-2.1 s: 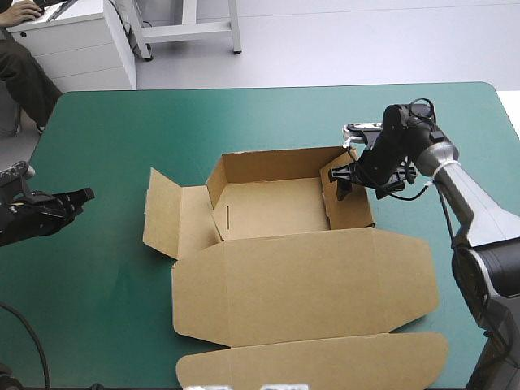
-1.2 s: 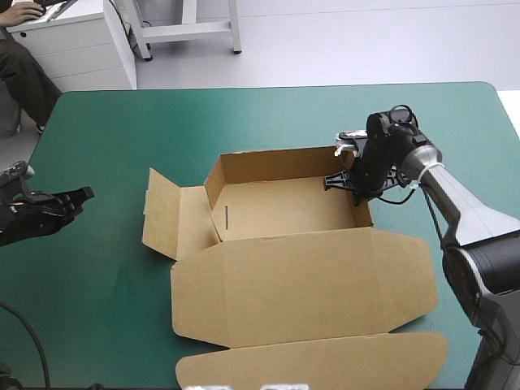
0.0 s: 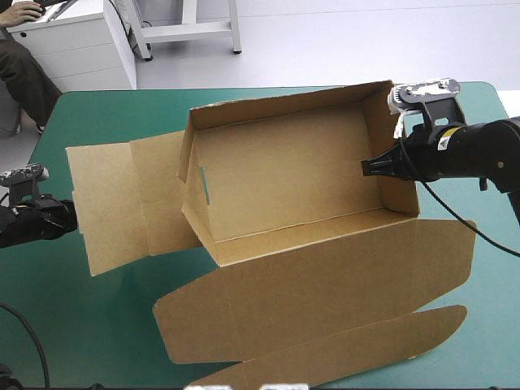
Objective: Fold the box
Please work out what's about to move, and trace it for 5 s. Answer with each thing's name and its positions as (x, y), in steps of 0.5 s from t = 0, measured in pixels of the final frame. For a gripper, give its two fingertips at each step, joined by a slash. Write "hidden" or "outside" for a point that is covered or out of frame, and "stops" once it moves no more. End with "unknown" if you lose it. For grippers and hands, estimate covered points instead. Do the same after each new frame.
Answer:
brown cardboard box: (284, 232) (294, 232) (303, 233) (313, 234) (311, 234) (308, 234) (305, 232) (299, 234) (297, 236) (292, 239) (284, 246)
left gripper: (104, 197)/(106, 203) (133, 190)/(135, 196) (163, 182)/(164, 189) (192, 174)/(194, 181) (206, 170)/(208, 177) (220, 167)/(221, 175) (235, 173)/(235, 179) (233, 169)/(233, 176) (215, 170)/(216, 175) (202, 169)/(205, 173) (205, 168)/(210, 170)
right gripper: (393, 169)/(401, 167) (388, 166)/(396, 164) (382, 163)/(390, 161) (376, 159)/(384, 158) (375, 158)/(383, 157) (374, 158)/(382, 156) (367, 158)/(376, 156) (357, 160)/(365, 158) (357, 161)/(365, 160) (357, 164)/(365, 163) (355, 173)/(362, 173)

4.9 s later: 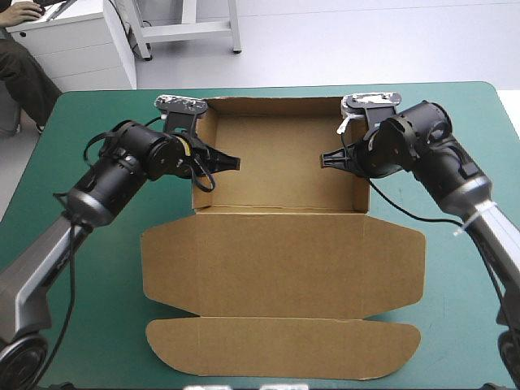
brown cardboard box: (283, 243) (288, 255) (291, 262) (291, 260) (291, 260) (291, 260) (291, 260) (291, 260) (292, 260) (310, 249) (388, 184)
left gripper: (202, 165)/(207, 167) (212, 176)/(218, 178) (215, 186)/(228, 188) (207, 191)/(236, 196) (196, 142)/(228, 149) (157, 150)/(192, 158) (88, 237)/(123, 242) (68, 301)/(107, 303) (65, 309)/(105, 310) stops
right gripper: (355, 169)/(362, 169) (354, 183)/(361, 183) (348, 191)/(364, 190) (334, 192)/(372, 189) (341, 159)/(380, 155) (365, 167)/(405, 165) (348, 171)/(388, 170) (339, 180)/(378, 179) (340, 189)/(371, 188) (366, 183)/(373, 183) (460, 134)/(468, 134)

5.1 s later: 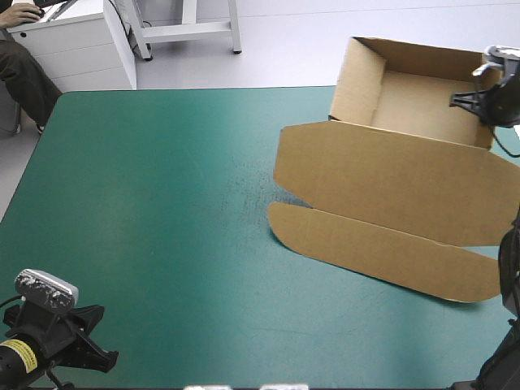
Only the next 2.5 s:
brown cardboard box: (406, 169) (454, 188) (455, 195) stops
left gripper: (65, 308)/(103, 310) (65, 307)/(103, 309) (64, 303)/(103, 305) (63, 297)/(103, 300) (76, 295)/(97, 299) (85, 298)/(92, 301)
right gripper: (483, 122)/(490, 123) (518, 154)/(518, 157) outside (445, 188)/(489, 190) (440, 240)/(462, 240) (451, 285)/(459, 283)

